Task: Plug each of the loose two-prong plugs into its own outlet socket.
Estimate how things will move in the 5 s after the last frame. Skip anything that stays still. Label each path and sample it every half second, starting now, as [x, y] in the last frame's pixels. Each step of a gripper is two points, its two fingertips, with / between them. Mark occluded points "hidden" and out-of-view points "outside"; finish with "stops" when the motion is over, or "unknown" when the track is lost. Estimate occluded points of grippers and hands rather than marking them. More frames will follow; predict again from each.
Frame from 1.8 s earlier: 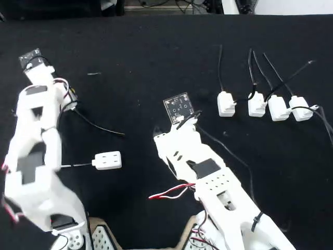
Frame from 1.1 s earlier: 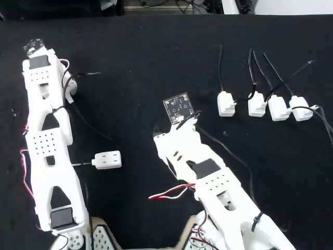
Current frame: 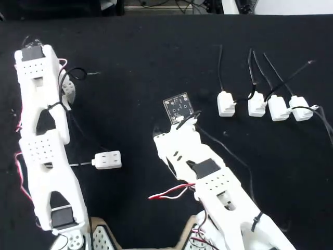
white two-prong plug with black cord: [65, 101] [76, 109] [121, 128] [154, 140] [165, 144] [168, 148] stops
left gripper: [58, 101]/[70, 96] [70, 108]/[81, 105] [115, 125]/[127, 125] [148, 137]/[160, 137] [135, 129]/[150, 127] [100, 113]/[117, 108] [63, 146]/[78, 139] [64, 159]/[80, 155] [65, 161]/[81, 157] stops
right gripper: [157, 127]/[183, 118] [156, 119]/[182, 108] [198, 128]/[227, 118] [220, 132]/[250, 124] [216, 134]/[246, 125] [208, 137]/[238, 127] [180, 133]/[205, 119] [170, 129]/[196, 120] [162, 135]/[187, 129] [160, 147]/[183, 141] [160, 150]/[181, 144]

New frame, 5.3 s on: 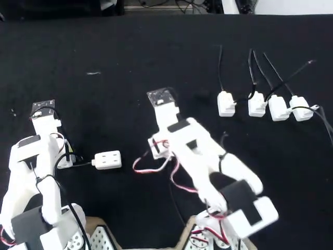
white two-prong plug with black cord: [168, 148] [169, 149] [158, 138] [158, 141] [159, 143] [155, 139] [143, 132] [127, 130] stops
left gripper: [65, 161]/[81, 157] [65, 161]/[81, 157] [65, 161]/[81, 157] [65, 161]/[81, 157] [64, 161]/[80, 157] [64, 161]/[80, 157] [59, 151]/[75, 148] [47, 128]/[62, 123] [80, 115]/[94, 113] [96, 107]/[110, 105] [102, 111]/[115, 109]
right gripper: [161, 152]/[180, 146] [164, 149]/[175, 146] [152, 140]/[162, 133] [153, 143]/[163, 136] [153, 146]/[163, 138] [150, 142]/[160, 135] [139, 136]/[148, 128] [123, 133]/[132, 125] stops

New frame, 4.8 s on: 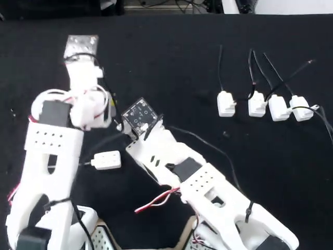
white two-prong plug with black cord: [125, 129] [125, 131] [124, 134] [124, 132] [124, 133] [124, 134] [124, 136] [123, 141] [120, 144] [120, 147] [120, 150]
left gripper: [101, 106]/[114, 105] [104, 118]/[117, 116] [101, 123]/[113, 120] [99, 128]/[112, 126] [101, 125]/[112, 120] [102, 123]/[113, 115] [105, 126]/[115, 117] [106, 129]/[115, 121] [106, 129]/[115, 122] [85, 127]/[93, 121] [72, 126]/[79, 120]
right gripper: [121, 132]/[129, 124] [121, 134]/[130, 126] [122, 138]/[131, 129] [126, 142]/[140, 127] [127, 144]/[141, 128] [127, 145]/[142, 130] [126, 145]/[139, 130] [120, 145]/[132, 132] [120, 146]/[131, 132] [117, 150]/[128, 139] [115, 154]/[125, 145]

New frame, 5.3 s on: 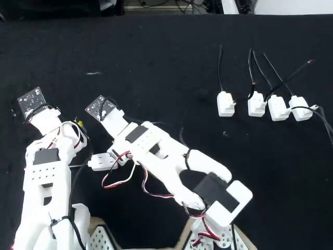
white two-prong plug with black cord: [119, 152] [121, 148] [121, 141] [118, 137] [119, 138] [120, 138] [118, 136] [117, 134] stops
left gripper: [72, 126]/[79, 120] [72, 126]/[79, 120] [81, 126]/[89, 121] [95, 126]/[104, 121] [99, 125]/[108, 120] [102, 126]/[111, 121] [101, 125]/[110, 121] [100, 125]/[109, 120] [100, 126]/[109, 122] [100, 127]/[108, 122] [98, 127]/[106, 122]
right gripper: [114, 155]/[123, 147] [117, 152]/[125, 144] [117, 145]/[125, 137] [114, 141]/[122, 133] stops

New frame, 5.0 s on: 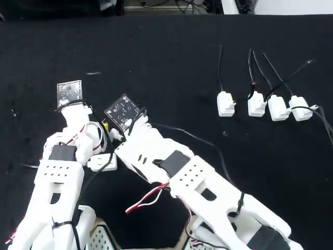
white two-prong plug with black cord: [115, 135] [116, 136] [116, 136] [116, 136] [116, 136] [115, 136] [118, 141] [130, 153] [127, 152] [152, 167] [163, 176]
white outlet socket with black cord: [102, 162] [102, 162] [102, 162] [102, 162] [102, 162] [102, 162] [102, 162] [102, 162] [104, 162] [113, 161] [117, 160]
left gripper: [98, 127]/[106, 122] [100, 127]/[108, 123] [100, 128]/[108, 123] [100, 128]/[108, 123] [100, 128]/[108, 123] [98, 128]/[106, 123] [65, 138]/[73, 133] [49, 168]/[57, 163] [61, 167]/[69, 163] [83, 169]/[92, 168] [89, 163]/[99, 164]
right gripper: [114, 141]/[123, 131] [114, 142]/[123, 132] [114, 142]/[124, 132] [114, 142]/[124, 133] [114, 142]/[124, 133] [114, 142]/[123, 133] [116, 147]/[123, 137] [128, 158]/[132, 147] [125, 157]/[128, 147] [150, 172]/[154, 162] [160, 181]/[165, 171]

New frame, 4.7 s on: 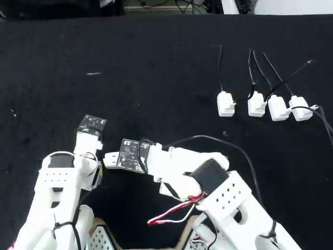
white two-prong plug with black cord: [162, 176] [163, 176] [164, 176] [156, 170] [146, 165] [137, 161] [133, 157] [133, 154] [133, 154] [132, 154] [129, 156]
white outlet socket with black cord: [118, 160] [117, 160] [126, 165] [126, 165] [127, 163] stops
left gripper: [92, 170]/[101, 171] [86, 159]/[97, 159] [105, 166]/[114, 167] [80, 161]/[90, 160] [76, 165]/[87, 164] [73, 169]/[83, 168] stops
right gripper: [160, 181]/[164, 171] [161, 181]/[165, 170] [162, 181]/[166, 171] [153, 175]/[158, 165] [145, 170]/[148, 160] [136, 166]/[139, 155] [134, 162]/[133, 151] [134, 158]/[131, 148] [134, 157]/[131, 148] [134, 157]/[131, 147] [130, 159]/[127, 150]

